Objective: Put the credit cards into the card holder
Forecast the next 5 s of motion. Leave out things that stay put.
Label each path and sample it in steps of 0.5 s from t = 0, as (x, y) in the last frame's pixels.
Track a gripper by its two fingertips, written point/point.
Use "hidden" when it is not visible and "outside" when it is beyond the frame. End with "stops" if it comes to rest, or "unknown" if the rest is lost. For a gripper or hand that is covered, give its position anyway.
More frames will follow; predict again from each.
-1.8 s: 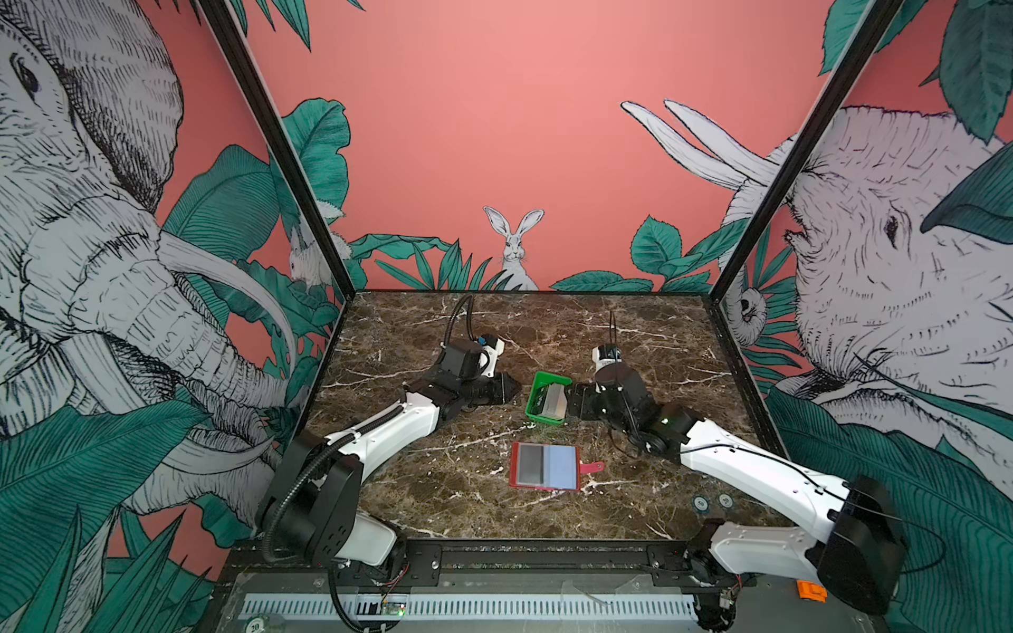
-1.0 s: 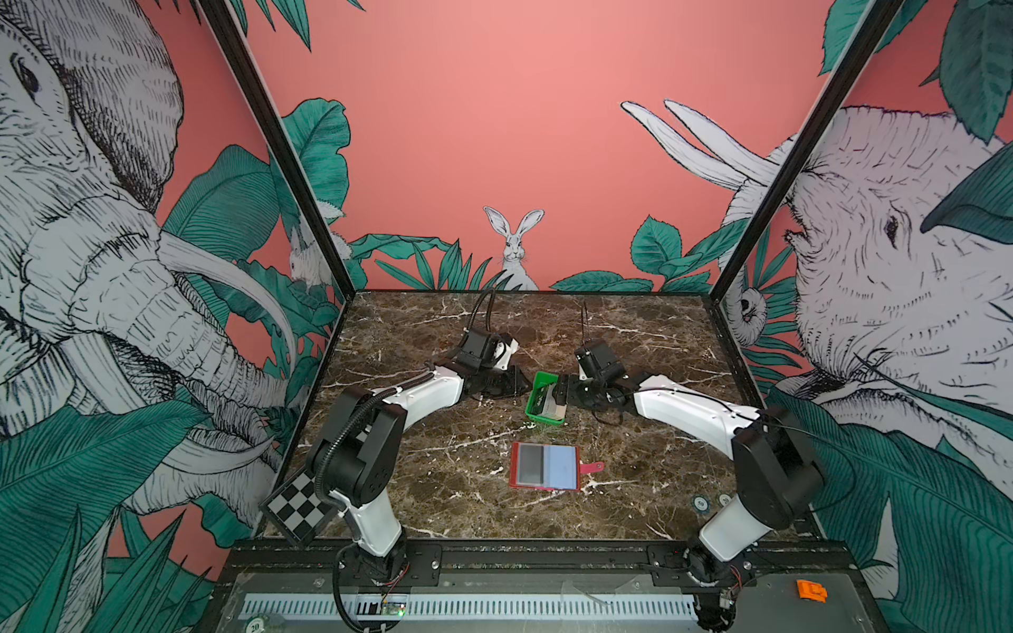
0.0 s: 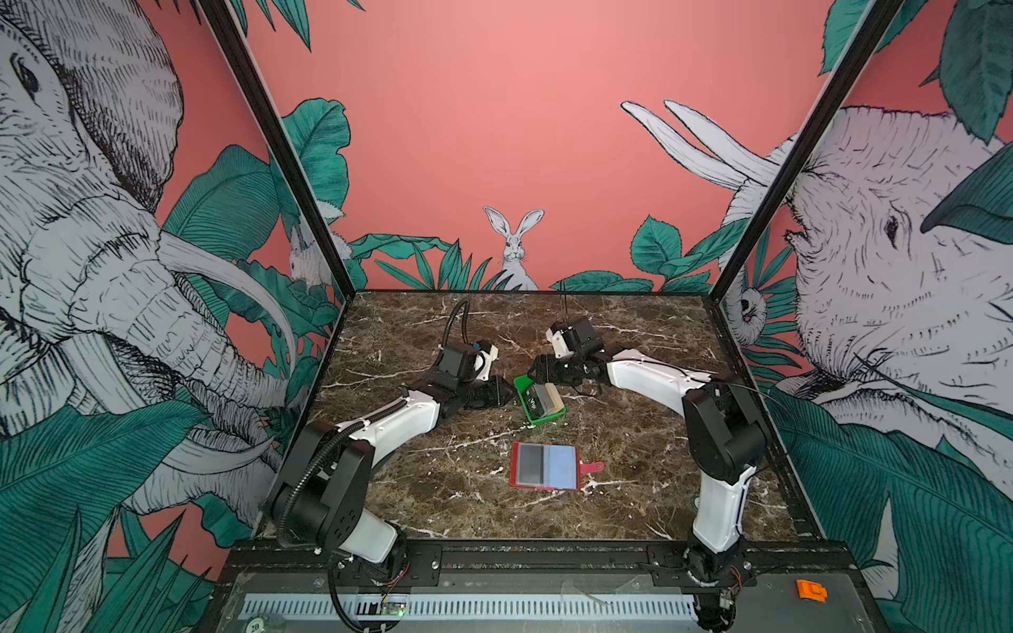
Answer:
robot's left gripper: (510, 393)/(517, 392) (516, 397)/(521, 396) (527, 396)/(530, 395) (531, 400)/(533, 400) (530, 402)/(532, 401) (530, 402)/(532, 401) stops
robot's right gripper: (528, 375)/(549, 377) (538, 397)/(565, 394) (534, 407)/(561, 402) (535, 410)/(563, 405) (537, 411)/(565, 407) (540, 405)/(568, 401) (544, 400)/(573, 396) (544, 400)/(572, 397) (546, 398)/(575, 395) (554, 402)/(579, 401) (547, 393)/(553, 393)

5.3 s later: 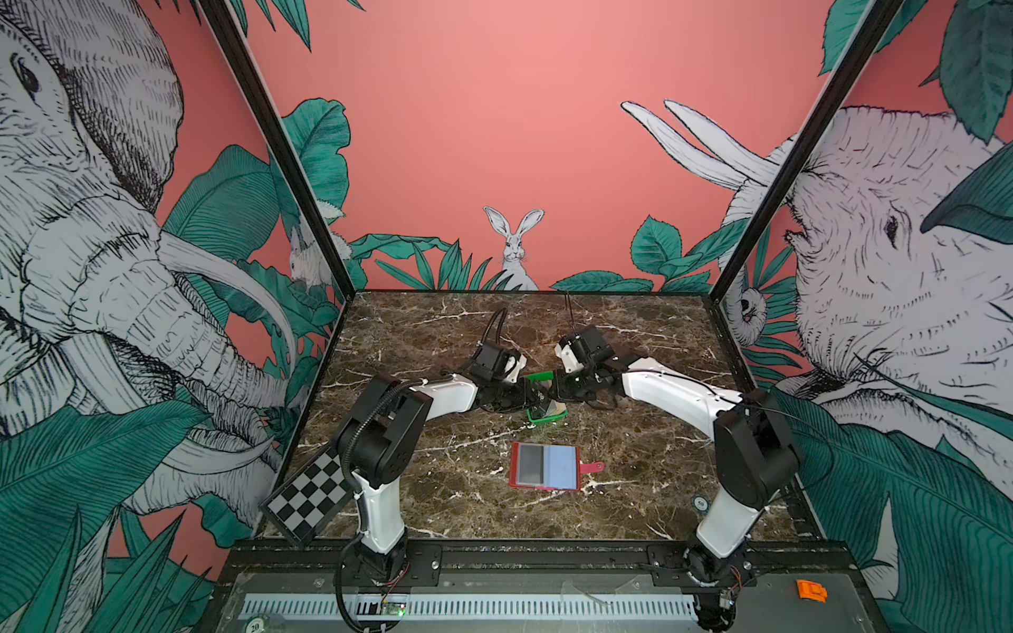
black VIP credit card: (538, 400) (538, 400) (540, 402) (542, 403) (541, 408) (541, 407) (541, 407) (541, 405) (545, 399) (554, 391) (560, 382)
robot's left gripper: (537, 403)/(540, 402) (537, 403)/(540, 402) (537, 403)/(540, 402) (530, 396)/(533, 395) (525, 404)/(530, 401) (529, 407)/(534, 404) (530, 407)/(535, 405) (531, 407)/(535, 405) (532, 404)/(536, 402) (531, 389)/(534, 387) (542, 381)/(544, 379)
robot's right gripper: (547, 395)/(553, 395) (550, 397)/(554, 397) (552, 396)/(553, 396) (554, 400)/(556, 400) (558, 410)/(560, 410) (553, 409)/(555, 410) (546, 407)/(556, 409) (544, 403)/(554, 404) (551, 399)/(553, 399) (565, 385)/(566, 385) (581, 370)/(582, 370)

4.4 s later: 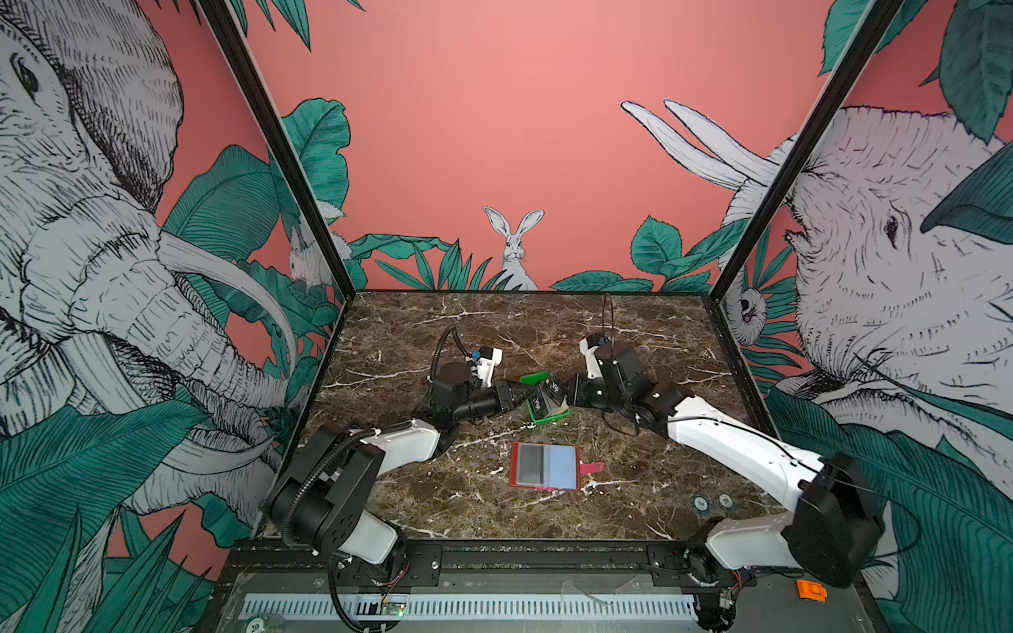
black VIP credit card: (552, 392) (559, 383) (565, 374) (569, 368) (565, 372) (564, 374) (551, 396) (539, 427) (532, 445) (532, 455) (532, 461)
robot's left gripper: (532, 392)/(535, 390) (540, 383)/(542, 380) (552, 378)/(553, 376) (558, 379)/(559, 377) (559, 372)/(559, 371) (556, 368)/(556, 368) (545, 397)/(546, 397) (535, 424)/(535, 424) (531, 446)/(531, 446) (532, 451)/(532, 451) (533, 457)/(533, 457)
robot's right gripper: (562, 387)/(563, 387) (579, 372)/(580, 372) (583, 373)/(583, 373) (582, 375)/(582, 375) (577, 381)/(577, 382) (581, 394)/(585, 398) (582, 434)/(591, 437) (578, 461)/(585, 462) stops

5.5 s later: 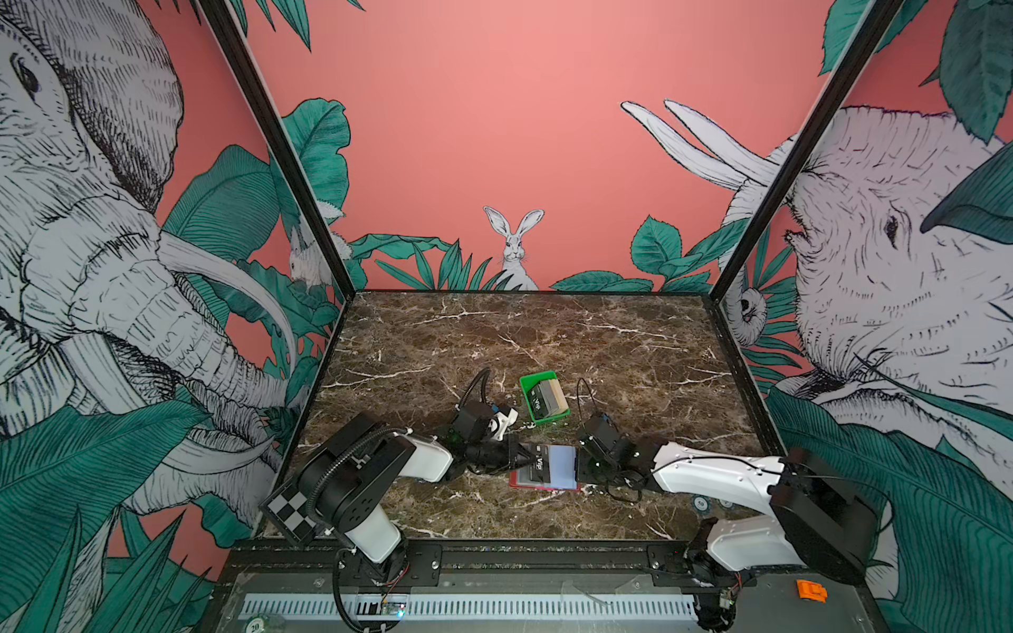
black VIP credit card: (533, 464) (537, 464) (541, 467) (541, 467) (543, 467) (552, 467) stops
robot's left gripper: (535, 461)/(535, 461) (538, 461)/(538, 461) (543, 466)/(543, 466) (537, 466)/(540, 465) (535, 468)/(537, 467) (544, 472)/(544, 472) (548, 472)/(548, 471) (545, 470)/(546, 470) (532, 457)/(534, 456) (505, 444)/(525, 441) (493, 438)/(525, 435)
robot's right gripper: (578, 469)/(582, 469) (578, 469)/(582, 469) (578, 469)/(582, 469) (578, 468)/(581, 469) (578, 468)/(581, 469) (577, 468)/(581, 469) (577, 468)/(581, 469) (576, 467)/(580, 468) (575, 463)/(582, 464) (553, 452)/(586, 450) (553, 453)/(586, 446)

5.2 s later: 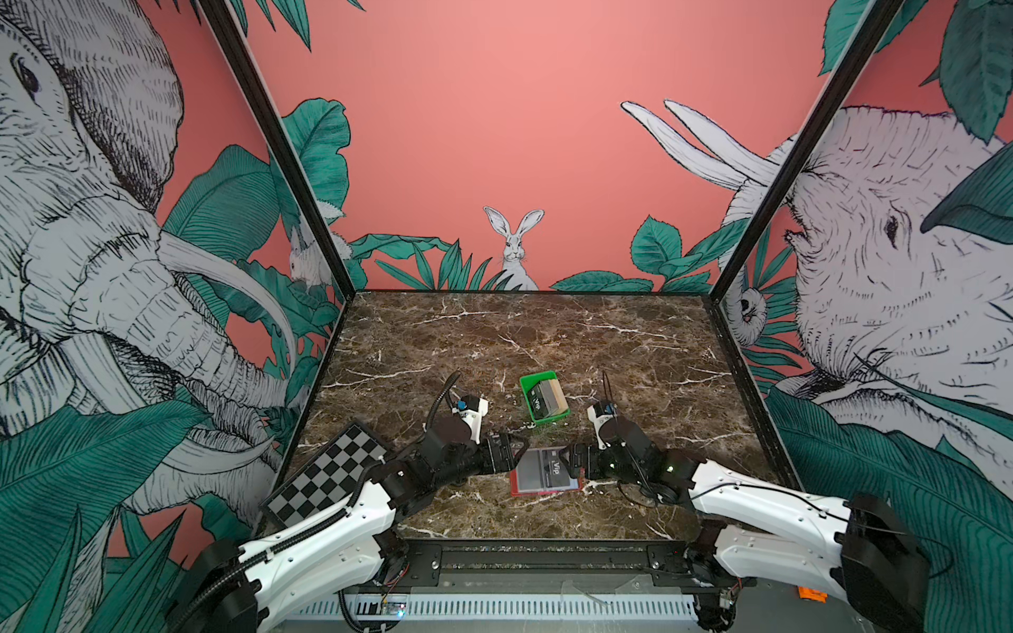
robot's left gripper: (500, 447)/(528, 443) (523, 462)/(544, 460) (534, 453)/(553, 452) (541, 465)/(560, 462) (543, 456)/(569, 449) stops
robot's right gripper: (560, 454)/(594, 451) (565, 451)/(592, 453) (561, 454)/(588, 454) (564, 464)/(590, 467) (563, 466)/(585, 469) (564, 469)/(577, 471) stops

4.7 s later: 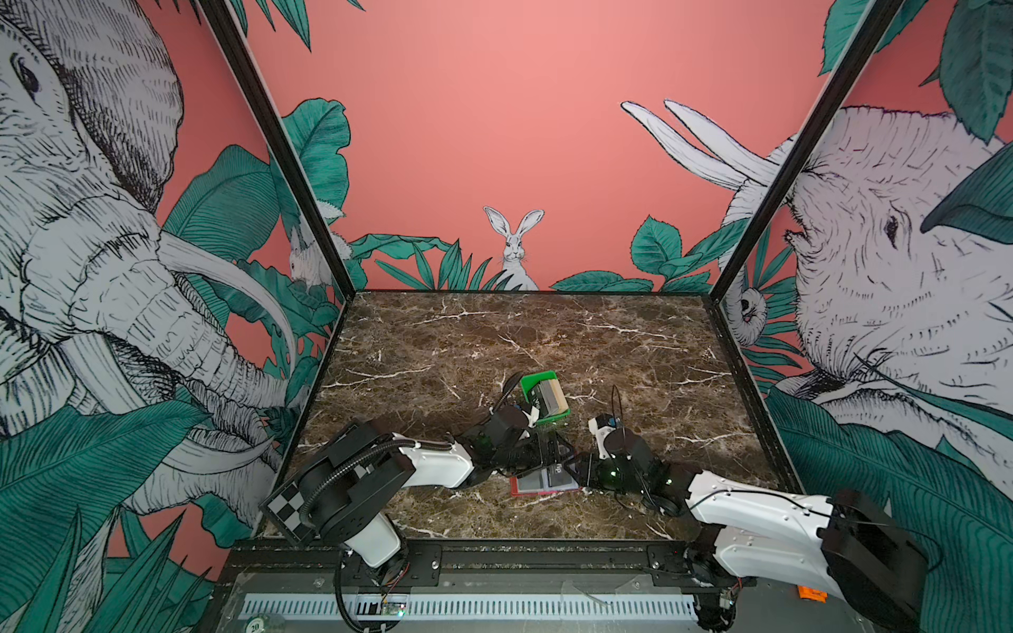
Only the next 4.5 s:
black VIP credit card: (557, 465) (557, 465) (556, 465) (551, 465) (538, 466) stops
robot's left gripper: (546, 462)/(574, 451) (548, 462)/(575, 451) (548, 461)/(575, 450) (541, 434)/(566, 422) (505, 401)/(529, 392) (496, 400)/(521, 397) (475, 394)/(502, 393) (469, 395)/(496, 393) (490, 403)/(518, 396) (523, 394)/(540, 393)
robot's right gripper: (564, 467)/(574, 468) (564, 471)/(573, 473) (562, 470)/(569, 471) (551, 458)/(558, 459) (527, 456)/(536, 456) (522, 450)/(546, 450) (535, 412)/(574, 410) (558, 389)/(596, 389) (553, 395)/(591, 391) (553, 398)/(588, 395)

